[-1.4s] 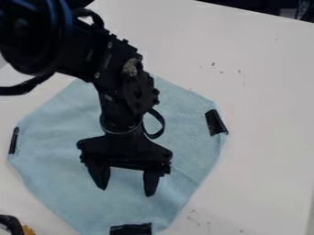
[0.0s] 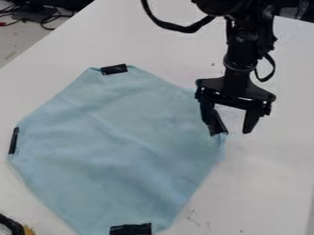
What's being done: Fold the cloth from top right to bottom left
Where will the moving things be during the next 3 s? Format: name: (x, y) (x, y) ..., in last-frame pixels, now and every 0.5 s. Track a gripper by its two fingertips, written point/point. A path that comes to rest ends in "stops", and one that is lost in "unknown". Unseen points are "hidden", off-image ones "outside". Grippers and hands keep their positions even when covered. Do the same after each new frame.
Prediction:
light blue cloth with black taped corners: (117, 150) (117, 150) (122, 148) (123, 148) (116, 150) (110, 152) (106, 154)
black robot gripper: (208, 124)/(246, 133) (201, 123)/(237, 132) (204, 120)/(230, 127) (194, 119)/(210, 122) (166, 122)/(179, 123) (139, 124)/(149, 123) (123, 126)/(130, 124)

